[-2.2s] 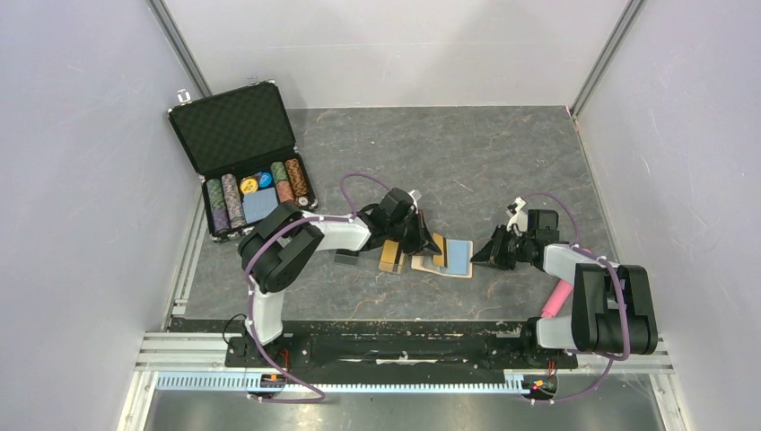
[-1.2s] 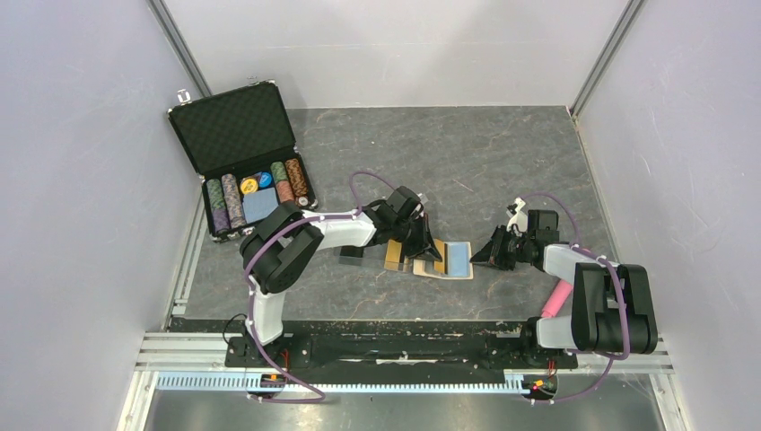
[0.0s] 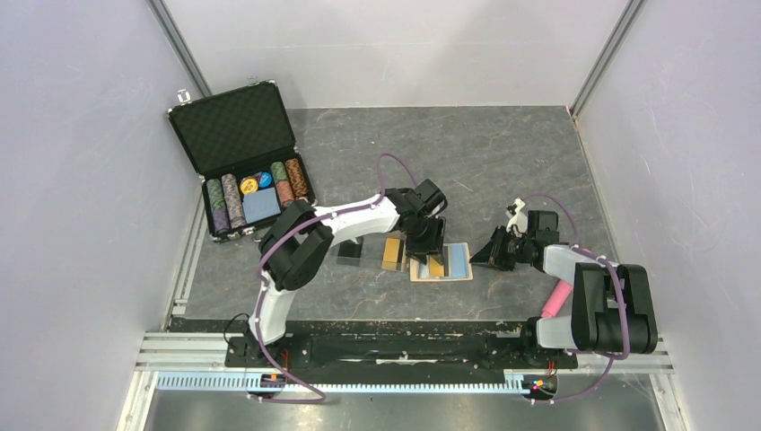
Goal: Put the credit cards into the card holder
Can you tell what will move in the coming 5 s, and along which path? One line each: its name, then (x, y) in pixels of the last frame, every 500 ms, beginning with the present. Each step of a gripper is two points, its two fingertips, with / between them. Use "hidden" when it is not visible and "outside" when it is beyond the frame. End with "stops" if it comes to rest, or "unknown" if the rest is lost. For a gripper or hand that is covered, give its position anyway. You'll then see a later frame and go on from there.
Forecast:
tan card holder wallet: (441, 262) (442, 262) (446, 263) (450, 262) (455, 262) stops
gold credit card: (438, 262) (449, 262) (456, 262) (461, 261) (465, 262) (467, 263) hidden hidden hidden hidden hidden
robot's left gripper: (427, 263)/(442, 263) (441, 265)/(454, 267) (442, 264)/(461, 268) (418, 254)/(439, 256) (427, 257)/(447, 255) (449, 247)/(461, 245) (459, 263)/(468, 262) (455, 267)/(455, 267) stops

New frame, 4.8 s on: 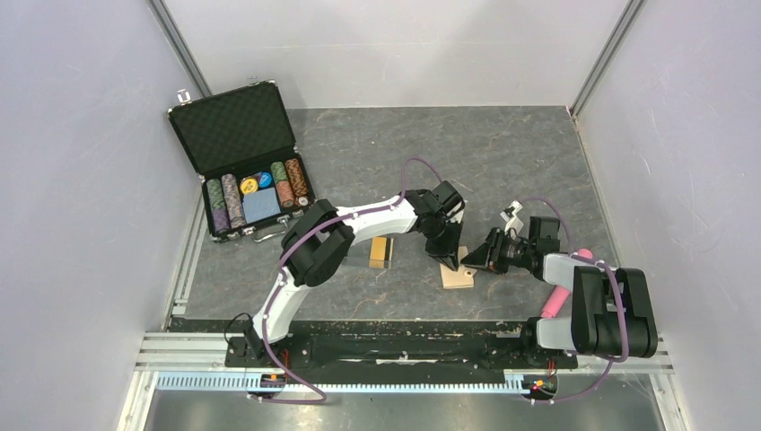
robot's left gripper: (456, 269)/(456, 269) (453, 271)/(460, 270) (458, 270)/(466, 268) (463, 269)/(467, 268) (469, 262)/(470, 262) (468, 262)/(468, 262) (457, 265)/(457, 265) (457, 262)/(461, 261) stops
robot's right gripper: (462, 260)/(465, 262) (461, 257)/(464, 259) (461, 255)/(464, 258) (463, 252)/(466, 255) (473, 247)/(477, 250) (474, 252)/(477, 253) (472, 251)/(475, 252) (467, 255)/(470, 256) stops

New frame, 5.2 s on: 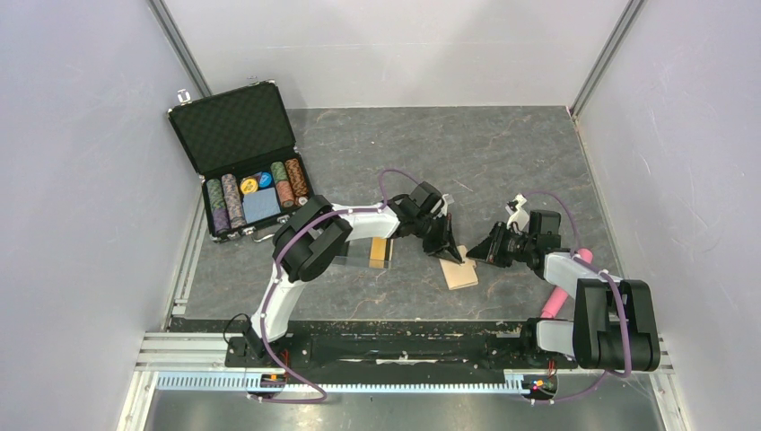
robot's left gripper: (461, 261)/(461, 261) (459, 261)/(459, 261) (459, 261)/(459, 261) (457, 263)/(457, 263) (453, 266)/(453, 266) (452, 266)/(452, 266) (451, 266)/(451, 266) (451, 266)/(451, 266) (449, 261)/(454, 262) (431, 242)/(459, 244) (380, 190)/(399, 178)
robot's right gripper: (467, 254)/(469, 254) (465, 256)/(466, 256) (462, 258)/(462, 258) (460, 260)/(460, 261) (460, 261)/(460, 261) (457, 262)/(457, 262) (456, 263)/(456, 263) (457, 262)/(457, 262) (456, 250)/(457, 250) (457, 238)/(474, 239) (465, 230)/(486, 236)

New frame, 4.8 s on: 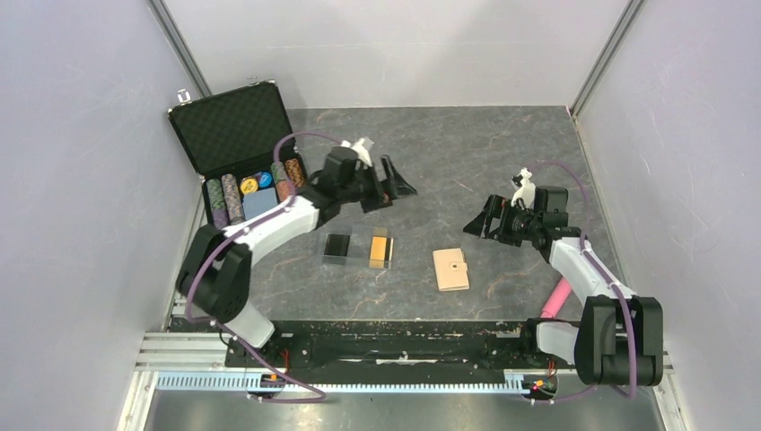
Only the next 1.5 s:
robot's left gripper: (394, 202)/(416, 192) (330, 192)/(353, 179) (267, 219)/(299, 212) (270, 212)/(300, 210)
robot's right gripper: (464, 229)/(486, 234) (473, 226)/(497, 232) (508, 240)/(541, 246) (517, 204)/(552, 207)

